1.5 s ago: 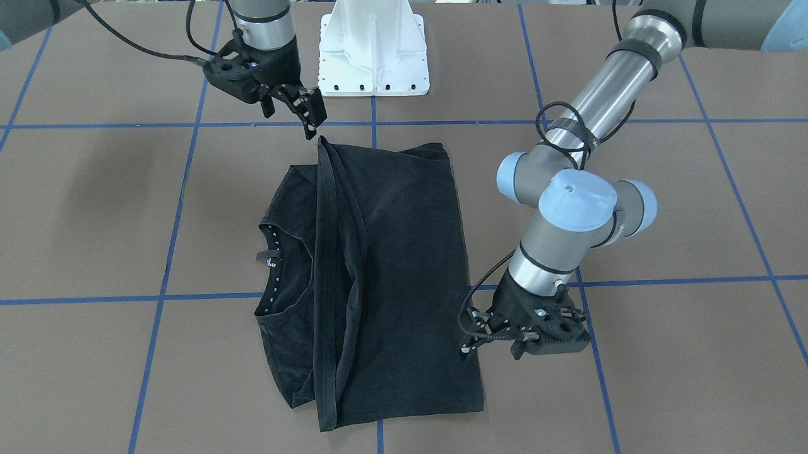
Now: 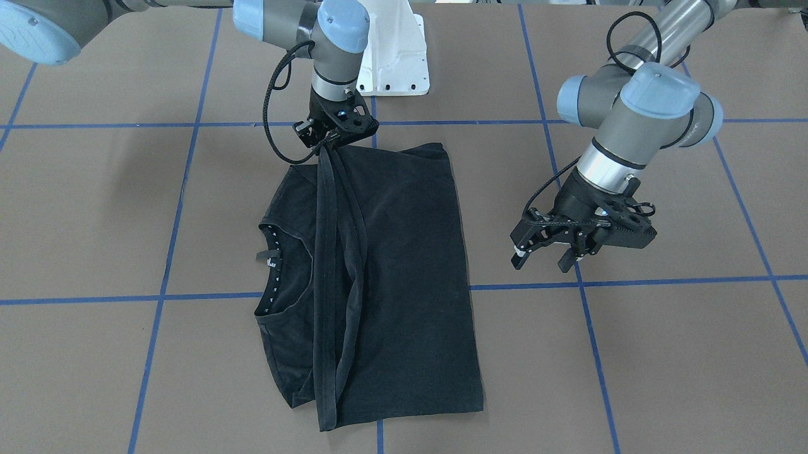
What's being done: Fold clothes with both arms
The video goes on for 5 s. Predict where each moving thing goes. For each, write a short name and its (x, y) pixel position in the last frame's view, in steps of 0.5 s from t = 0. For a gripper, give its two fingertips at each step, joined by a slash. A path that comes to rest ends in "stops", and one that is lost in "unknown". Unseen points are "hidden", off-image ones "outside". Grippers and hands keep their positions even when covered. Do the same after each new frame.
black t-shirt: (376, 282) (376, 282) (376, 282) (376, 282) (376, 282) (376, 282) (376, 282) (376, 282) (374, 280) (366, 271) (359, 262)
robot's right gripper: (329, 148)/(313, 153) (327, 147)/(317, 150) (321, 150)/(321, 150) (320, 149)/(320, 149) (327, 145)/(319, 148) (338, 138)/(310, 149) (334, 140)/(310, 149) (323, 145)/(319, 147) (317, 148)/(317, 148) (282, 135)/(282, 135) (279, 130)/(277, 130)

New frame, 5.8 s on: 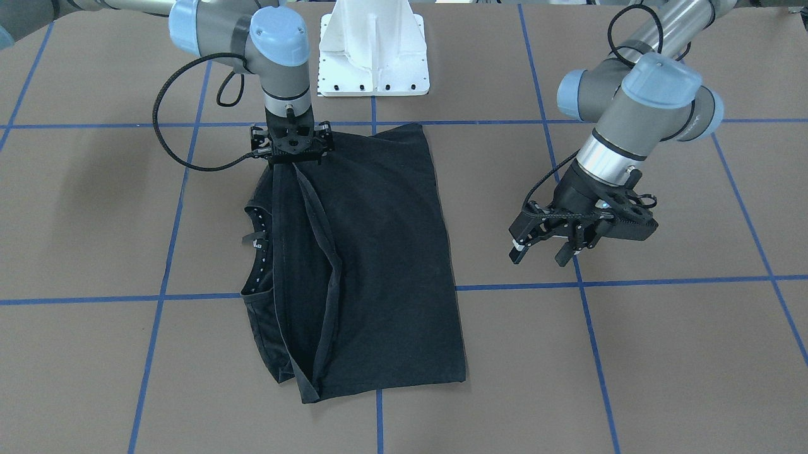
robot's right gripper: (314, 159)/(271, 163) (315, 177)/(275, 182) (311, 181)/(283, 188) (316, 182)/(289, 191) (308, 186)/(295, 191) (301, 189)/(301, 189) (281, 185)/(281, 185) (288, 180)/(288, 180) (311, 178)/(298, 183) (314, 179)/(290, 188) (303, 186)/(297, 188)

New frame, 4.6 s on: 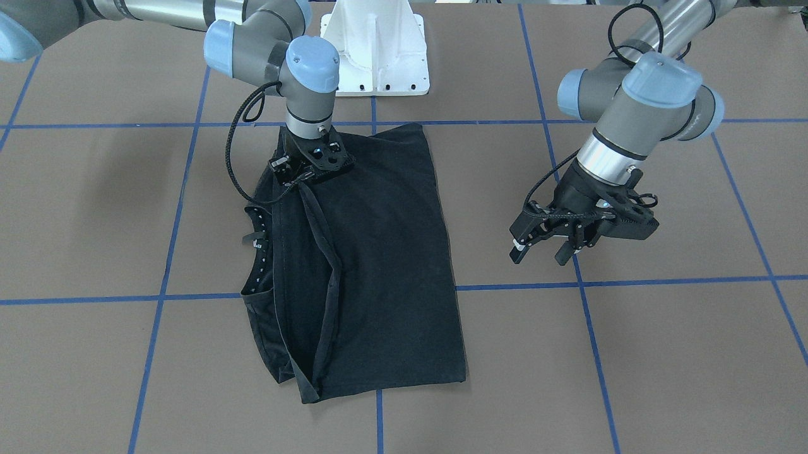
black t-shirt: (359, 262) (357, 262) (356, 261) (352, 259) (347, 255) stops
robot's right gripper: (313, 179)/(290, 189) (301, 186)/(299, 187) (294, 185)/(293, 185) (264, 172)/(264, 172) (281, 167)/(255, 167) (292, 165)/(259, 146) (281, 168)/(263, 147) (280, 165)/(264, 145) (280, 164)/(264, 145) (272, 165)/(256, 146) (270, 164)/(259, 151)

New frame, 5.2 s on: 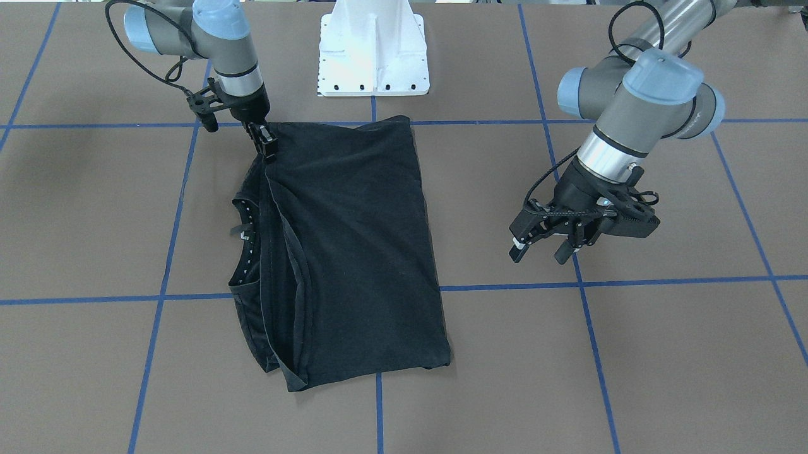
black t-shirt: (345, 253) (345, 252) (344, 251) (343, 250) (342, 250) (342, 250) (342, 248) (342, 240) (340, 225) (341, 229) (345, 253)
robot's left gripper: (555, 264)/(513, 261) (554, 262)/(512, 261) (491, 208)/(459, 209) (436, 145)/(408, 147) (423, 129)/(398, 133) (414, 121)/(394, 123) (406, 121)/(397, 123) (398, 108)/(398, 108) (391, 66)/(391, 66) (406, 98)/(406, 98) (415, 180)/(414, 180)
robot's right gripper: (268, 160)/(263, 155) (268, 153)/(267, 152) (268, 147)/(267, 146) (269, 144)/(268, 142) (269, 143)/(268, 142) (269, 143)/(268, 142) (269, 144)/(268, 143) (269, 141)/(268, 140) (253, 118)/(252, 117) (246, 160)/(245, 159) (256, 228)/(255, 226)

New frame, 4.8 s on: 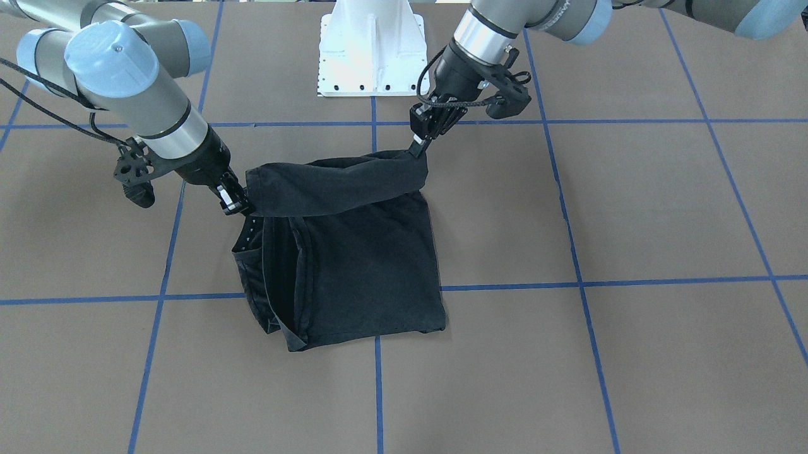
black t-shirt: (345, 250) (345, 261) (345, 272) (345, 278) stops
robot's left gripper: (412, 152)/(412, 152) (424, 245)/(423, 245) (479, 323)/(457, 334) (498, 315)/(461, 333) (530, 284)/(487, 294) (554, 271)/(512, 279) (556, 270)/(514, 278) (560, 268)/(519, 276) (578, 269)/(536, 275) (620, 251)/(572, 246) (699, 229)/(647, 215)
robot's right gripper: (251, 206)/(250, 205) (265, 278)/(264, 276) (285, 367)/(267, 340) (309, 372)/(276, 332) (334, 280)/(304, 257) (321, 261)/(321, 261) (305, 320)/(305, 320) (279, 366)/(279, 366) (259, 377)/(259, 377) (180, 328)/(180, 328) (90, 276)/(71, 272)

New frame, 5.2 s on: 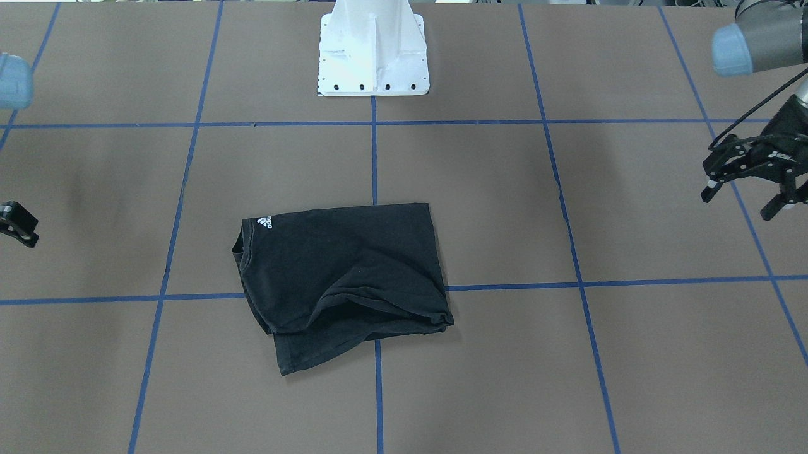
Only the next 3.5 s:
robot's left gripper: (755, 221)/(699, 204) outside/(779, 181) outside outside outside stops
robot's right gripper: (41, 246)/(2, 244) outside outside outside outside stops

